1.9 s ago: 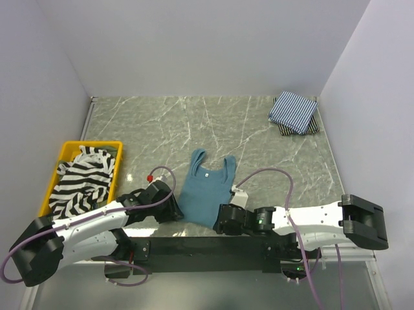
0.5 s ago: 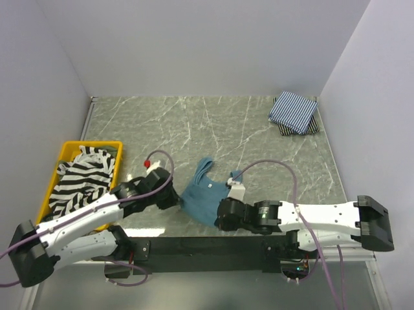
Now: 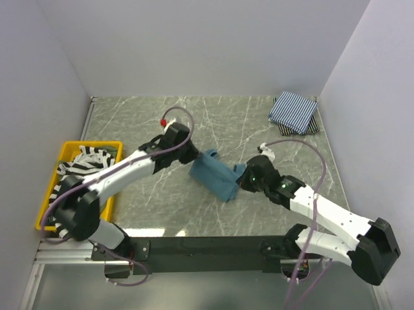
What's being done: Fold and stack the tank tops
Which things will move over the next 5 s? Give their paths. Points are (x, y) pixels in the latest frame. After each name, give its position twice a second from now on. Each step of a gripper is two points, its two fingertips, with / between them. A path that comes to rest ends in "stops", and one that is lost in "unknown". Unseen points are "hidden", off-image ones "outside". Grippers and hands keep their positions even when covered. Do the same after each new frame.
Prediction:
blue tank top: (216, 174) (224, 156) (204, 173) (185, 191) (187, 188) (192, 184) (198, 181) (206, 179) (208, 179) (211, 180) (215, 180)
robot's left gripper: (200, 154)/(200, 154) (219, 132)/(219, 132) (203, 154)/(203, 153) (182, 176)/(182, 176) (184, 158)/(184, 158) (186, 150)/(186, 150) (197, 152)/(197, 152) (213, 150)/(218, 147) (195, 141)/(197, 140) (206, 178)/(207, 178) (211, 181)/(216, 180)
robot's right gripper: (238, 181)/(238, 181) (247, 163)/(247, 163) (225, 176)/(225, 176) (201, 210)/(201, 210) (198, 192)/(198, 192) (198, 184)/(198, 184) (214, 184)/(214, 184) (228, 190)/(232, 192) (224, 177)/(232, 179) (226, 185)/(232, 188) (231, 185)/(238, 188)

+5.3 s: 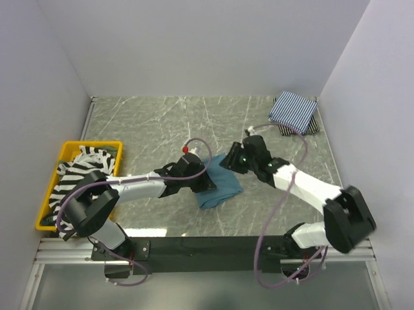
blue tank top: (217, 181) (218, 177) (220, 174) (218, 173) (217, 174) (218, 173) (220, 170) (220, 170) (220, 172) (220, 172) (224, 169)
robot's left gripper: (216, 187)/(216, 187) (217, 198)/(217, 198) (218, 206)/(218, 206) (204, 150)/(206, 149) (199, 150)/(204, 149) (200, 159)/(200, 159) (207, 194)/(207, 194) (209, 168)/(210, 167) (219, 185)/(219, 185) (218, 189)/(218, 189) (222, 185)/(222, 185)
robot's right gripper: (220, 164)/(227, 166) (218, 162)/(222, 164) (218, 158)/(223, 160) (227, 155)/(233, 158) (231, 192)/(236, 195) (235, 183)/(238, 185) (220, 142)/(224, 145) (239, 147)/(247, 152) (236, 174)/(244, 182) (232, 167)/(239, 174) (239, 165)/(239, 166)

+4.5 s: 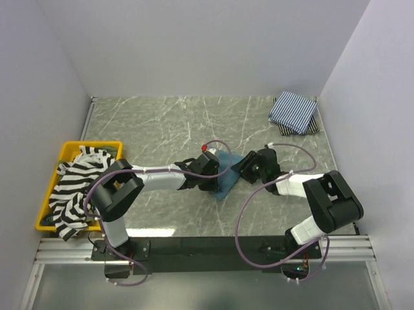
blue tank top: (220, 172) (224, 169) (232, 141) (252, 127) (262, 119) (275, 115) (286, 113) (289, 114) (291, 115) (291, 115) (295, 114)
robot's left gripper: (219, 189)/(219, 189) (222, 183)/(222, 183) (196, 151)/(197, 151) (189, 159)/(190, 159) (189, 163)/(190, 163) (189, 165)/(190, 165) (190, 167)/(191, 167) (191, 167)/(191, 167) (191, 168)/(192, 168) (188, 166)/(190, 166) (171, 166)/(174, 165)
robot's right gripper: (233, 167)/(239, 173) (239, 164)/(240, 164) (244, 130)/(245, 130) (264, 110)/(265, 110) (273, 102)/(274, 102) (285, 100)/(286, 100) (302, 94)/(303, 94) (306, 103)/(315, 104) (304, 101)/(315, 105) (288, 105)/(300, 111) (251, 147)/(264, 151)

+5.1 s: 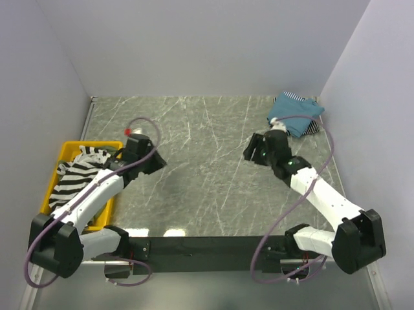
black and white wide-striped tank top: (80, 188) (80, 188) (80, 188) (81, 187) (81, 184) (82, 184) (82, 184) (79, 158) (152, 150) (202, 158) (207, 168)
robot's left gripper: (161, 165)/(165, 163) (88, 182)/(93, 165) (81, 199)/(83, 183) (82, 193)/(82, 193) (61, 152)/(61, 152) (83, 200)/(85, 185) (83, 195)/(83, 195) (64, 115)/(64, 115) (177, 102)/(177, 102) (188, 113)/(188, 113) (168, 168)/(168, 168)
robot's right gripper: (245, 152)/(258, 155) (224, 172)/(237, 172) (224, 176)/(237, 175) (224, 177)/(237, 177) (224, 176)/(237, 176) (224, 176)/(237, 176) (224, 176)/(237, 176) (226, 169)/(239, 169) (226, 148)/(240, 148) (225, 161)/(238, 161) (219, 197)/(232, 197)

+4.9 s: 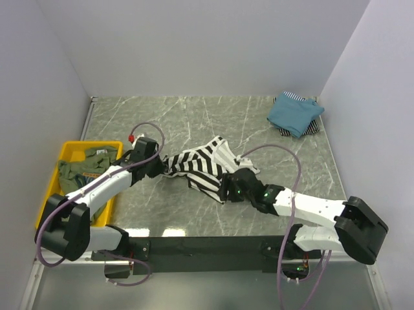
black and white wide-striped tank top: (207, 168) (205, 165) (206, 155) (213, 134) (219, 108) (209, 110) (199, 141) (198, 149) (200, 149) stops
robot's left gripper: (166, 168)/(166, 168) (170, 164)/(170, 164) (160, 132)/(160, 132) (141, 102)/(141, 102) (157, 70)/(157, 70) (151, 81)/(152, 81) (154, 176)/(158, 168) (153, 186)/(159, 179) (146, 156)/(152, 149) (148, 149)/(152, 144) (148, 142)/(151, 138)
robot's right gripper: (218, 192)/(231, 192) (223, 195)/(223, 195) (248, 129)/(248, 129) (270, 81)/(270, 81) (257, 48)/(257, 48) (260, 79)/(260, 79) (248, 177)/(248, 177) (252, 163)/(252, 163) (243, 162)/(252, 165) (184, 196)/(191, 194) (164, 203)/(174, 199)

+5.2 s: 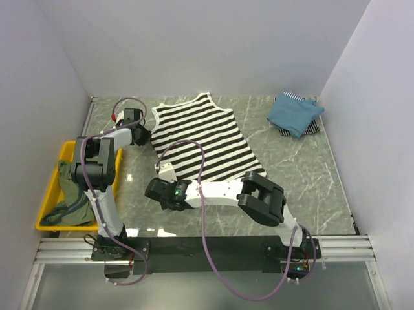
black and white wide-striped tank top: (203, 149) (204, 146) (206, 144) (205, 154) (205, 157) (205, 157) (205, 157) (205, 157) (201, 159) (190, 165) (189, 166)
robot's left gripper: (148, 140)/(150, 138) (149, 138)/(149, 138) (149, 138)/(149, 138) (149, 138)/(149, 138) (145, 139)/(149, 135) (142, 144)/(147, 139) (145, 148)/(149, 142) (144, 147)/(147, 143) (146, 144)/(146, 144) (132, 146)/(132, 146) (137, 139)/(137, 139)
robot's right gripper: (167, 200)/(177, 196) (180, 190)/(180, 190) (182, 183)/(182, 183) (180, 209)/(186, 204) (176, 217)/(181, 213) (178, 217)/(182, 214) (180, 218)/(180, 217) (181, 218)/(181, 218) (182, 219)/(182, 219) (171, 225)/(171, 225) (173, 215)/(173, 215)

